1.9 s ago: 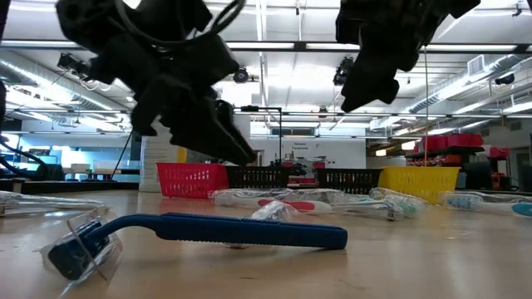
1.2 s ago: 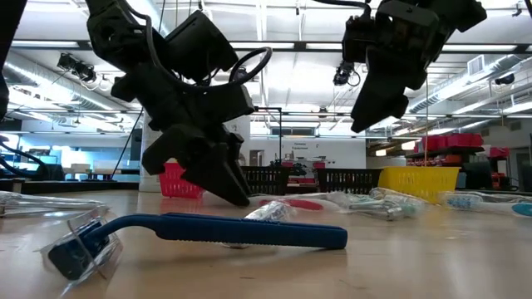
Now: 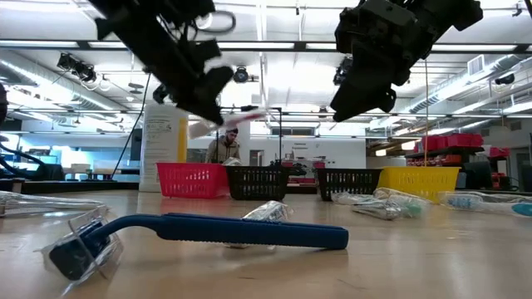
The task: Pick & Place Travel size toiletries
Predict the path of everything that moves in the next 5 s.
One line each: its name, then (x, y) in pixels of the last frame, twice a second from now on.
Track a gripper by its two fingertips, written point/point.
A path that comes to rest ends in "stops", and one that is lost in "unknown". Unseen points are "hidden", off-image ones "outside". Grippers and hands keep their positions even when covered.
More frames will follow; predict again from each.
wrapped red and white toothbrush: (228, 123) (218, 157) (216, 169) (216, 170) (216, 170) hidden hidden hidden hidden (216, 170) (216, 170)
wrapped metal nail clipper: (256, 223) (256, 223) (256, 223) (256, 223) (256, 223) (256, 223) (255, 223) (250, 222) (246, 220) stops
robot's left gripper: (221, 122)/(221, 122) (213, 158)/(216, 158) (214, 155)/(223, 156) (222, 104)/(227, 98) (258, 88)/(259, 73) (283, 154)/(288, 143) (269, 214)/(279, 220) (293, 159)/(312, 158) (242, 224)/(254, 233) (232, 192)/(246, 201) (195, 235)/(201, 245)
robot's right gripper: (335, 107)/(337, 118) (329, 110)/(333, 118) (327, 107)/(331, 116) (322, 104)/(327, 113) (320, 107)/(324, 114) (319, 110)/(324, 115) (328, 129)/(331, 134) (321, 118)/(322, 124) stops

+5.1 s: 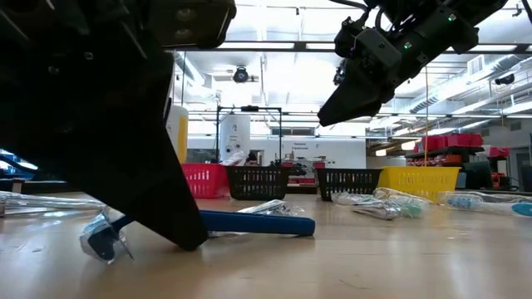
blue razor with clear cap: (194, 228) (209, 193) (224, 157) (239, 145) (252, 168) hidden hidden hidden hidden hidden hidden
robot's left gripper: (195, 237)/(199, 243) (198, 142)/(200, 144) (203, 117)/(206, 120) (245, 150)/(249, 152) (260, 165)/(264, 166) (261, 172)/(267, 173) (259, 169)/(265, 170) (257, 136)/(263, 137) (253, 105)/(260, 105) (249, 101)/(258, 99) (228, 144)/(243, 140)
robot's right gripper: (320, 117)/(321, 123) (323, 113)/(323, 123) (343, 125)/(340, 135) (338, 116)/(337, 129) (339, 117)/(338, 129) (340, 117)/(338, 129) (340, 118)/(337, 128) (330, 119)/(329, 123) (331, 131)/(328, 132) (357, 143)/(343, 149) (355, 121)/(333, 129)

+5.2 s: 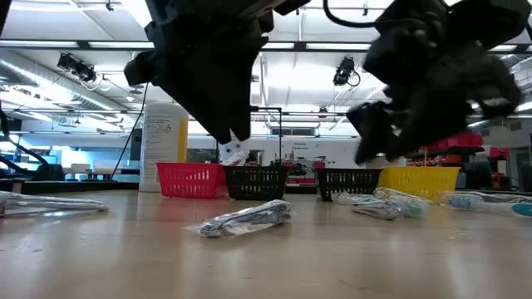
wrapped metal nail clipper: (375, 209) (374, 209) (362, 207) (363, 208) (359, 144) (346, 125) (345, 149) hidden hidden hidden hidden
wrapped green and white toothbrush: (382, 202) (380, 202) (379, 202) (394, 202) (409, 201) (414, 202) stops
robot's left gripper: (228, 143)/(246, 140) (240, 141)/(259, 138) (255, 135)/(274, 131) (256, 135)/(275, 130) (262, 131)/(280, 127) (273, 126)/(292, 121) (279, 125)/(299, 119) (281, 124)/(301, 118) stops
robot's right gripper: (391, 158)/(360, 162) (412, 203)/(372, 188) (382, 228)/(345, 211) (371, 228)/(355, 220) (354, 155)/(347, 149) (328, 134)/(327, 131) (328, 157)/(328, 155) (329, 180)/(329, 175) (322, 166)/(321, 161) (321, 127)/(315, 125) (337, 122)/(327, 125)

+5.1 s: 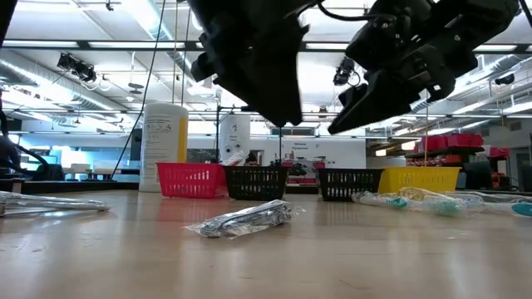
wrapped nail file: hidden hidden hidden hidden hidden hidden hidden hidden (529, 226) (529, 234) (529, 237)
robot's left gripper: (282, 126)/(297, 124) (170, 134)/(169, 144) (168, 57)/(165, 64) (147, 85)/(150, 83) (182, 89)/(182, 82) (190, 85)/(189, 77) (189, 85)/(188, 76) (189, 85)/(189, 76) (189, 85)/(191, 75) stops
robot's right gripper: (341, 128)/(331, 131) (363, 146)/(354, 153) (352, 125)/(346, 135) (347, 122)/(343, 131) (442, 79)/(420, 96) outside outside outside outside outside outside

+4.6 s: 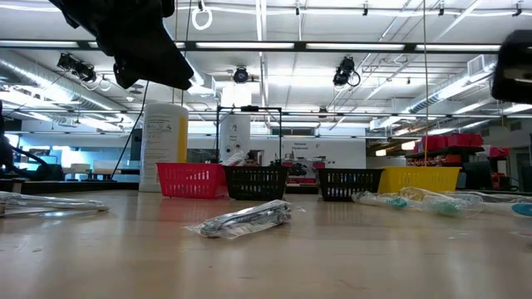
wrapped nail file: (529, 237) (529, 237) (529, 237) (528, 237) (526, 236) (524, 236) (527, 241) (478, 127) (429, 121) (412, 151) hidden
robot's left gripper: (190, 86)/(193, 75) (190, 85)/(193, 74) (211, 66)/(214, 57) (237, 50)/(240, 44) (243, 51)/(247, 48) (245, 51)/(249, 48) (247, 50)/(250, 45) (246, 51)/(250, 45) (244, 60)/(247, 50) (240, 56)/(243, 43) (237, 50)/(239, 35)
robot's right gripper: outside outside outside outside outside outside outside outside/(527, 123) (432, 125)/(435, 122) (436, 159)/(438, 155) (419, 168)/(422, 160)

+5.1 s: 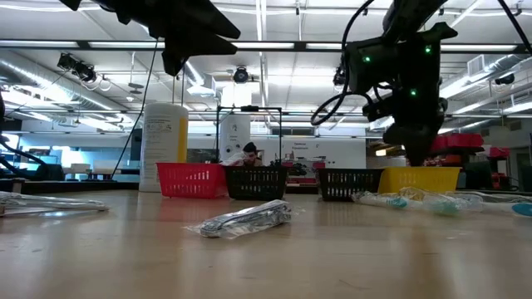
wrapped green and white toothbrush: (414, 202) (414, 202) (414, 202) (414, 202) (405, 201) (383, 180) (349, 134) (350, 125) (343, 121) (330, 117) (322, 120)
robot's left gripper: (237, 50)/(239, 36) (236, 52)/(240, 39) (236, 53)/(240, 39) (236, 53)/(240, 39) (236, 52)/(240, 39) (236, 50)/(239, 36) (240, 23)/(237, 9) (305, 49)/(302, 45) (301, 116)/(298, 122) (302, 120)/(299, 124) (297, 124)/(296, 126)
robot's right gripper: (416, 168)/(420, 161) (405, 155)/(410, 150) (399, 163)/(408, 165) (404, 193)/(413, 194) (406, 214)/(410, 215) (365, 168)/(365, 168) (341, 135)/(341, 136) (340, 127)/(341, 129) (335, 121)/(335, 124) (327, 116)/(327, 119) (318, 122)/(318, 125)

